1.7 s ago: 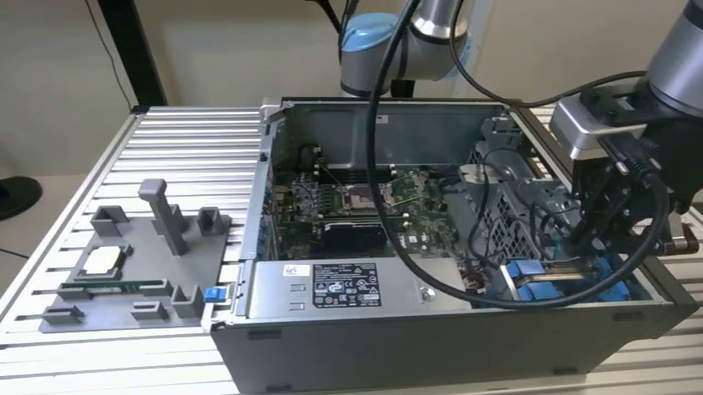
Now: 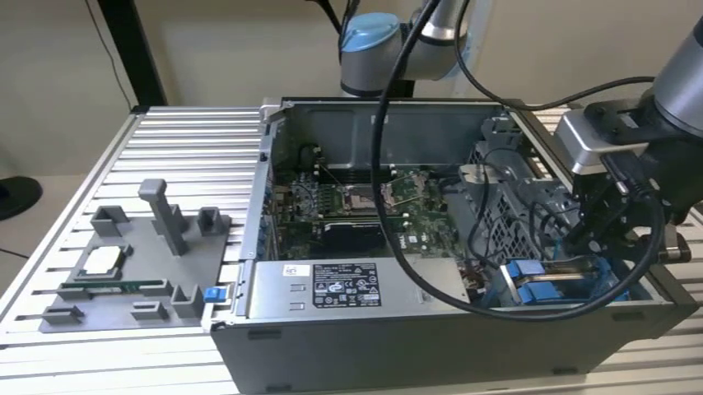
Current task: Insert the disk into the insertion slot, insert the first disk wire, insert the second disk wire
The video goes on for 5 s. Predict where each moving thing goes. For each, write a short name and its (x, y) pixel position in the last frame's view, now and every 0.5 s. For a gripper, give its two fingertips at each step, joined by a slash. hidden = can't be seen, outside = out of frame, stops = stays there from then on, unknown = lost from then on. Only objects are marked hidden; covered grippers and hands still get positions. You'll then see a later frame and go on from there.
gripper: (577, 246)/(577, 246) (582, 249)/(582, 249) (582, 251)/(582, 251) (581, 252)/(581, 252) (581, 254)/(581, 254) (580, 255)/(580, 255) (579, 256)/(579, 256) (578, 256)/(578, 256) (578, 256)/(578, 256) (576, 259)/(576, 259) (574, 262)/(574, 262)

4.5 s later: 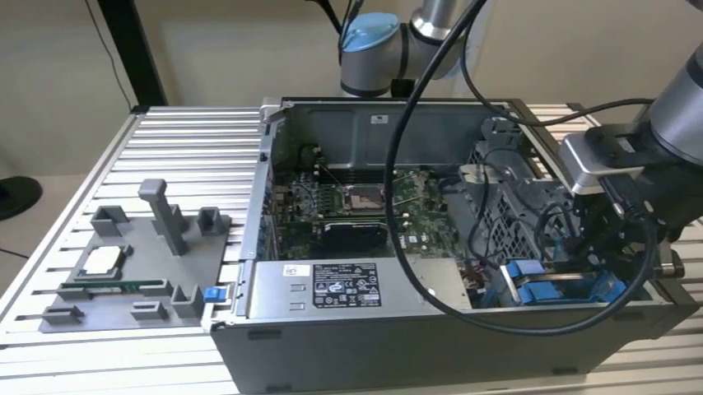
black disk wire: (551, 227) (551, 228) (550, 229) (550, 229) (549, 230) (549, 230) (550, 228) (551, 226) (555, 221) (565, 210) (562, 214)
gripper: (576, 259)/(576, 259) (574, 262)/(574, 262) (573, 263)/(573, 263) (573, 263)/(573, 263) (573, 263)/(573, 263) (574, 262)/(574, 262) (570, 214)/(605, 286) (572, 213)/(607, 284) (579, 203)/(616, 275) (588, 189)/(630, 262) (595, 178)/(641, 252)

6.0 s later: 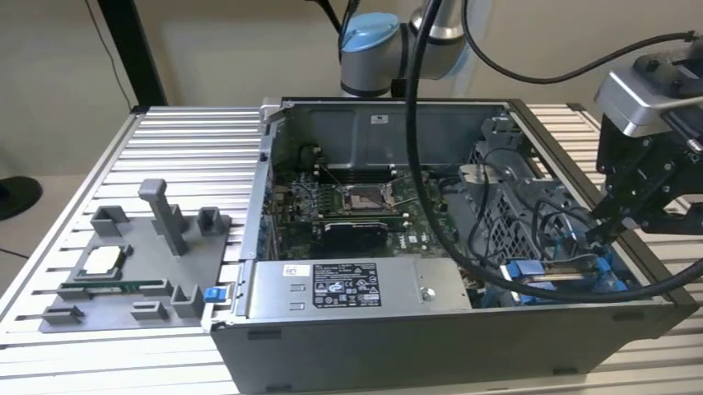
gripper: (588, 180)/(640, 253) (583, 183)/(637, 255) (577, 186)/(634, 257) (572, 189)/(631, 259) (591, 231)/(591, 231) (595, 233)/(595, 233) (589, 236)/(589, 236) (583, 236)/(583, 236) (581, 239)/(581, 239) (579, 243)/(579, 243) (578, 246)/(578, 246)

